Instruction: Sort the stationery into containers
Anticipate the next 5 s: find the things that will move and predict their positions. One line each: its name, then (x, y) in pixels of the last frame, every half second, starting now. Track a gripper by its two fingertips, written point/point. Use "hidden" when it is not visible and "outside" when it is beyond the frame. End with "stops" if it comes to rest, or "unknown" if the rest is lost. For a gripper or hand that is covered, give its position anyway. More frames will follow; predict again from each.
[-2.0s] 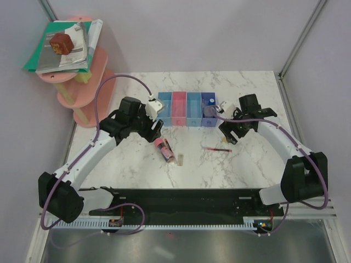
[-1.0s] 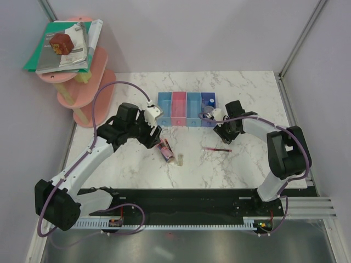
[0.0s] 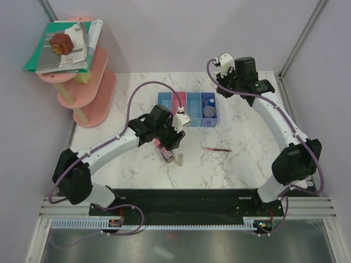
small yellow eraser: hidden (212, 83) (211, 82) (211, 82) (210, 82) (210, 82) (208, 82) (202, 85) (188, 88) (184, 88) (174, 93)
beige rectangular eraser: (180, 159) (180, 159) (180, 159) (180, 159) (180, 159) (180, 159) hidden hidden hidden hidden (162, 105)
robot's left gripper: (173, 139)/(178, 146) (177, 145)/(182, 151) (177, 151)/(182, 157) (179, 155)/(183, 161) (181, 159)/(185, 165) (184, 162)/(184, 162) (183, 125)/(183, 125) (168, 94)/(168, 94) (168, 93)/(168, 93) (158, 93)/(166, 98) (145, 89)/(154, 94)
robot's right gripper: (219, 90)/(220, 89) (213, 80)/(214, 80) (211, 79)/(211, 78) (210, 78)/(211, 78) (210, 80)/(211, 79) (210, 80)/(211, 79) (208, 80)/(209, 79) (202, 82)/(203, 81) (188, 86)/(188, 86) (184, 85)/(185, 85) (173, 93)/(174, 92)

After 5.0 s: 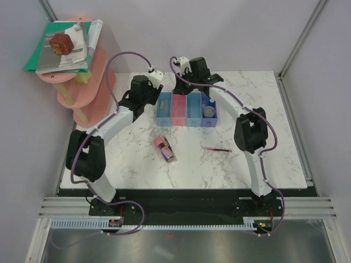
small yellow eraser: (174, 93) hidden hidden hidden (168, 105) stops
pink-capped tube: (165, 150) (165, 150) (165, 150) (165, 150) (165, 150) (165, 150) (159, 148) (159, 146) (161, 143) (171, 144) (174, 148)
robot's left gripper: (147, 89)/(156, 94) (145, 120)/(152, 126) (145, 124)/(151, 130) (133, 119)/(142, 126) (134, 127)/(141, 135) (131, 119)/(139, 127) (133, 115)/(141, 124) (134, 118)/(142, 127) (135, 119)/(142, 128) (137, 126)/(144, 134) (138, 126)/(146, 134)
robot's right gripper: (175, 92)/(176, 91) (163, 102)/(164, 101) (161, 108)/(169, 101) (173, 122)/(181, 113) (173, 149)/(179, 139) (164, 160)/(171, 151) (163, 158)/(169, 151) (164, 156)/(170, 149) (166, 153)/(172, 145) (173, 149)/(178, 139) (181, 155)/(185, 146)

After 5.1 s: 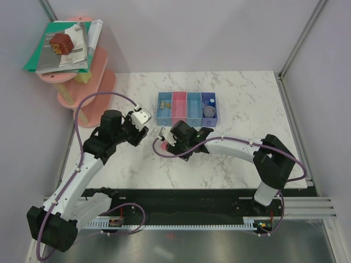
pink-capped tube: (174, 148) (167, 157) (164, 158) (162, 158) (163, 159) hidden (180, 139) (176, 133) stops
robot's left gripper: (139, 126)/(146, 134) (139, 126)/(147, 134) (139, 126)/(147, 134) (139, 125)/(146, 134) (136, 124)/(144, 132) (137, 126)/(144, 133) (156, 124)/(158, 131) (161, 119)/(161, 126) (173, 124)/(171, 131) (175, 122)/(173, 127) (174, 123)/(173, 128)
robot's right gripper: (181, 157)/(185, 147) (179, 167)/(181, 158) (173, 170)/(176, 157) (167, 170)/(170, 158) (167, 170)/(170, 160) (182, 155)/(185, 144) (190, 144)/(194, 133) (191, 137)/(194, 125) (183, 133)/(187, 121) stops

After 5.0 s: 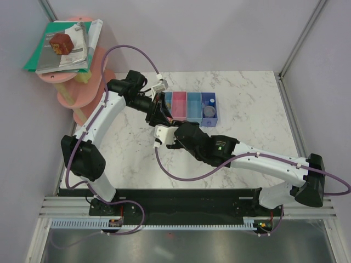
pink-capped tube: (175, 131) (174, 123) (174, 110) (180, 87) (180, 94) (179, 102) (179, 104) (179, 104) (180, 101) hidden (181, 96)
robot's left gripper: (174, 123)/(173, 128) (171, 124)/(171, 129) (167, 103)/(168, 110) (178, 80)/(179, 88) (174, 80)/(173, 88) (175, 94)/(172, 101) (177, 94)/(174, 101) (181, 94)/(176, 102) (186, 86)/(181, 96) (180, 84)/(176, 96) (165, 135)/(160, 144)
robot's right gripper: (181, 133)/(184, 121) (182, 137)/(187, 116) (201, 130)/(210, 110) (220, 121)/(233, 104) (228, 120)/(242, 105) (227, 123)/(241, 108) (226, 123)/(241, 109) (226, 125)/(241, 111) (226, 126)/(241, 111) (226, 127)/(241, 113) (227, 150)/(232, 132)

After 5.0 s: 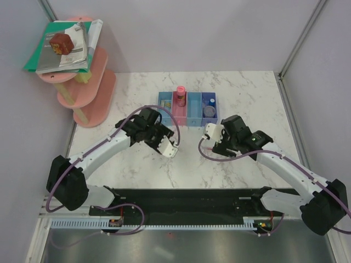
robot's left gripper: (166, 130)/(160, 140) (165, 145)/(162, 152) (171, 137)/(168, 144) (173, 139)/(169, 146) (175, 140)/(170, 145) (174, 142)/(170, 145) (172, 144)/(171, 145) (170, 145)/(170, 145) (169, 137)/(169, 137) (170, 132)/(170, 132) (171, 128)/(171, 128)
robot's right gripper: (227, 149)/(233, 131) (227, 157)/(228, 141) (227, 157)/(226, 142) (225, 156)/(225, 142) (224, 155)/(223, 140) (224, 154)/(223, 140) (224, 153)/(223, 138) (223, 154)/(223, 139) (223, 154)/(222, 140) (223, 155)/(222, 142) (223, 151)/(223, 150)

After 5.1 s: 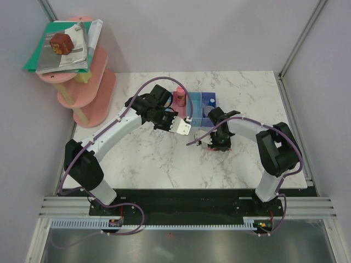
red pen with clear cap: hidden hidden (178, 105) (192, 102) (194, 101) (191, 106) (189, 111) stops
red and black pen: (218, 150) (218, 149) hidden (229, 107) (229, 105) (225, 101) (217, 96) (199, 94) (192, 108) (192, 111) (192, 111)
robot's left gripper: (171, 127)/(171, 127) (171, 114)/(171, 114) (181, 104)/(181, 104) (195, 103)/(195, 103) (197, 98)/(197, 98) (194, 97)/(199, 99) (183, 90)/(188, 94) (164, 105)/(169, 111) (161, 104)/(166, 110) (161, 102)/(166, 108) (144, 87)/(159, 100)
robot's right gripper: (223, 151)/(223, 150) (223, 149)/(223, 149) (228, 135)/(228, 134) (237, 120)/(237, 120) (236, 117)/(237, 117) (235, 115)/(235, 115) (223, 110)/(223, 110) (199, 97)/(199, 97) (192, 111)/(193, 111) (188, 112)/(199, 108) (201, 99)/(215, 89)

